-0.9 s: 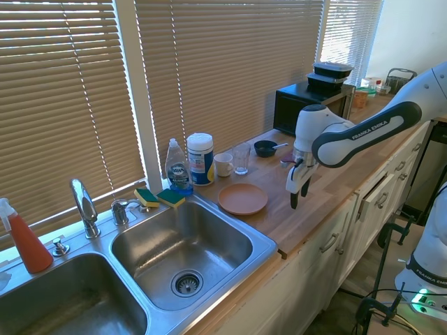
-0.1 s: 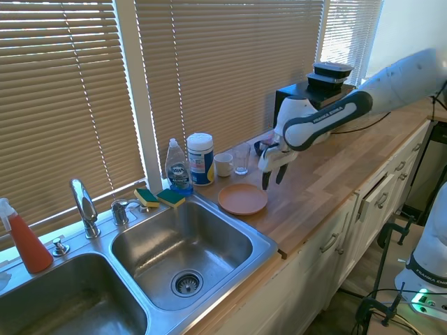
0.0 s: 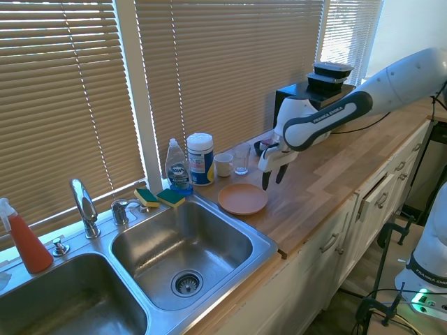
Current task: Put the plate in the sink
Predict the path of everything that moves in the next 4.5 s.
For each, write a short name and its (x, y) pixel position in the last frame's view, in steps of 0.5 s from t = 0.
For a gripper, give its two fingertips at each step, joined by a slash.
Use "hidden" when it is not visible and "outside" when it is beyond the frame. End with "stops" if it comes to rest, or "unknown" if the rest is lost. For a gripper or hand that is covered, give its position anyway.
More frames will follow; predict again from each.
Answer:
orange plate: (242, 199) (242, 199) (242, 199) (241, 200) (239, 201) (238, 201) (238, 202) (226, 214) (205, 235) (184, 255)
gripper: (276, 184)/(263, 190) (260, 185)/(248, 189) (259, 189)/(248, 193) (259, 191)/(248, 195) (255, 194)/(250, 196) (253, 195)/(251, 196) (253, 195)/(253, 195) (243, 189)/(243, 189) (211, 206)/(211, 206) (196, 231)/(196, 231)

